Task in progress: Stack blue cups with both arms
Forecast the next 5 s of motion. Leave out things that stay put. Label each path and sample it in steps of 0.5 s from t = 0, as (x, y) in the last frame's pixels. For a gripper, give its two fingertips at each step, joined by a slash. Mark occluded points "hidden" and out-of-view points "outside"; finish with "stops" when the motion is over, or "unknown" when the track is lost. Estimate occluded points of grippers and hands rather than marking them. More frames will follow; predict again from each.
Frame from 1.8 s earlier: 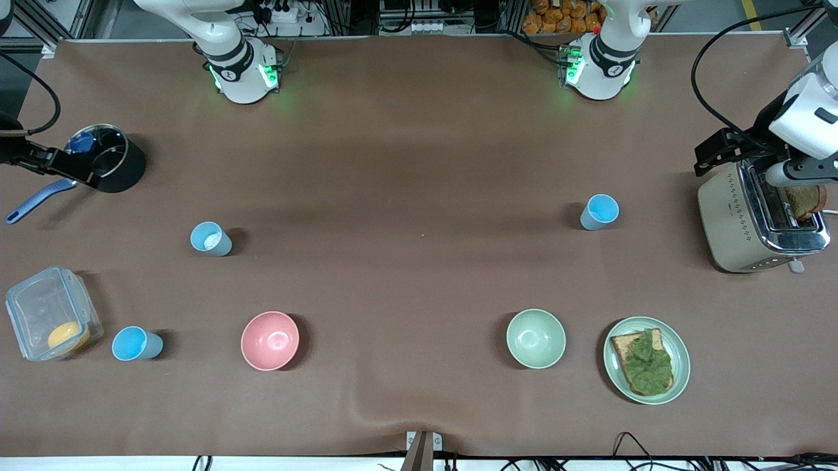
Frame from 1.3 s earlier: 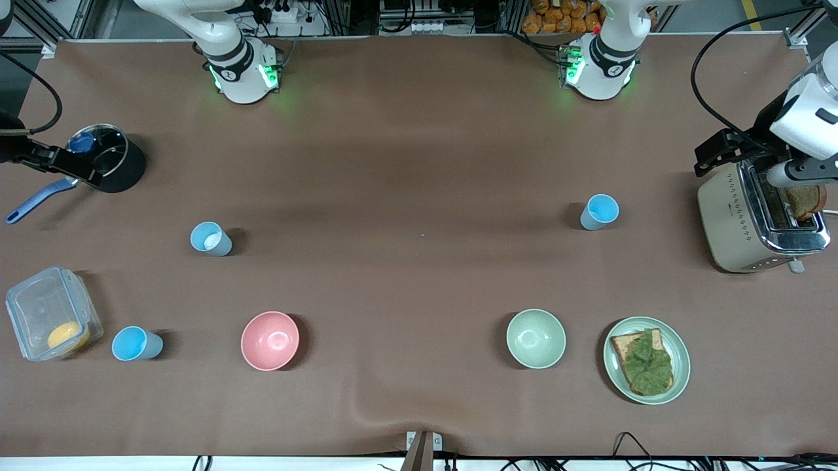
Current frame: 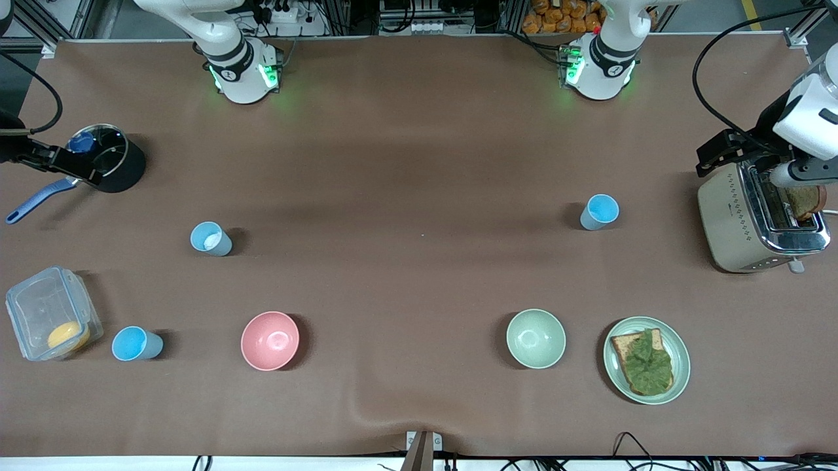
pale blue cup: (211, 238) (211, 238) (211, 238) (211, 238) (211, 238) (211, 238) (211, 238) (211, 238) (211, 238) (217, 238) (260, 239)
robot's right gripper: (50, 167)/(98, 180) (50, 167)/(98, 179) (50, 167)/(98, 179) (50, 167)/(98, 179) (52, 169)/(99, 181) (85, 198)/(128, 210) (150, 240)/(187, 248) (167, 240)/(201, 243) (180, 237)/(204, 238) (195, 235)/(196, 235) (236, 236)/(236, 237)

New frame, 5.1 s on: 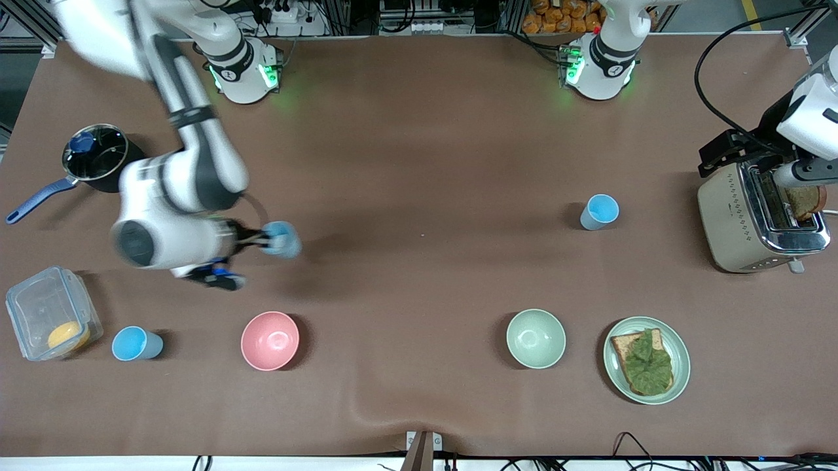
pale blue cup: (280, 239) (390, 231) (413, 230) (424, 229) stops
robot's left gripper: (703, 173)/(757, 169) (704, 173)/(757, 169) (704, 173)/(757, 169) (704, 173)/(757, 169) (702, 173)/(756, 169) (690, 179)/(743, 176) (639, 213)/(685, 213) (609, 228)/(647, 228) (615, 209)/(651, 207) (608, 204)/(642, 203) (606, 206)/(634, 205)
robot's right gripper: (263, 234)/(264, 234) (380, 222)/(381, 223) (417, 218)/(417, 219) (388, 229)/(411, 237) (232, 243)/(270, 252) (153, 242)/(193, 247) (103, 212)/(146, 219) (48, 174)/(94, 177) (60, 173)/(112, 174) stops

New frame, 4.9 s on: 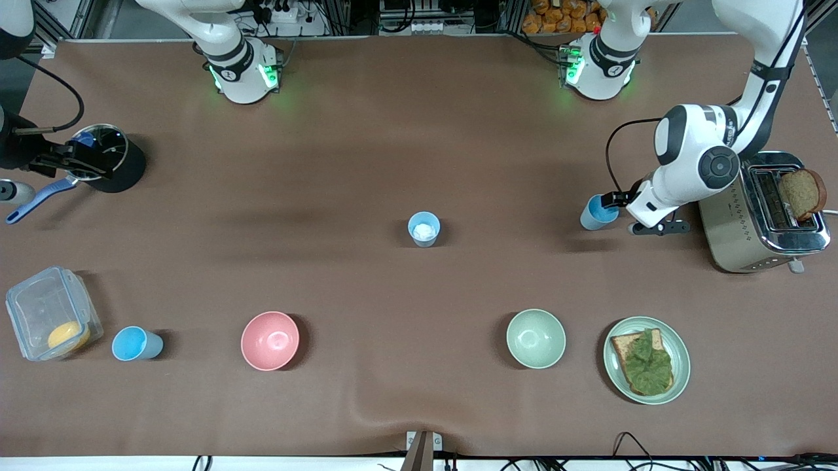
bright blue cup: (600, 212) (602, 208) (570, 224) (450, 189) (427, 205) (423, 213) (424, 217) stops
robot's left gripper: (606, 205)/(638, 204) (612, 210)/(621, 209) (589, 226)/(590, 226) (465, 190)/(465, 190) (432, 207)/(433, 208) (437, 213)/(438, 214) (438, 217)/(439, 217) (439, 220)/(445, 221) (456, 236)/(483, 240) (601, 222)/(643, 222) (667, 157)/(715, 156)

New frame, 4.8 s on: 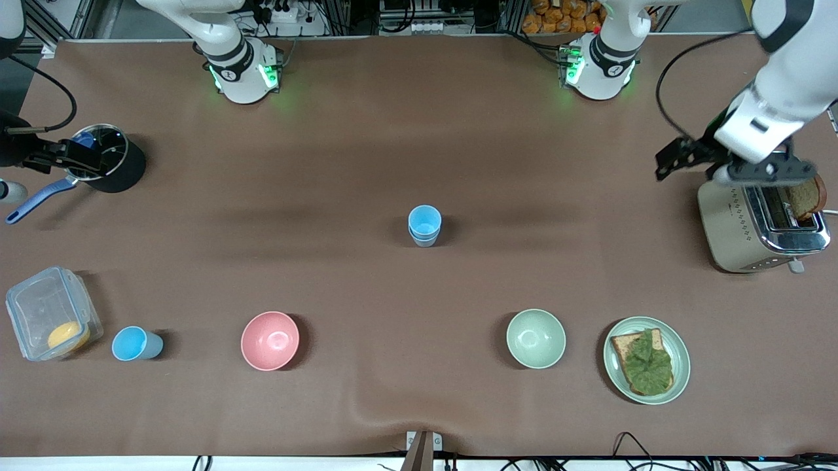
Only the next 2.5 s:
robot's left gripper: (659, 178)/(705, 177) (680, 154)/(730, 151) (724, 173)/(775, 167) (727, 168)/(780, 163) (730, 176)/(782, 169) (724, 178)/(776, 171)

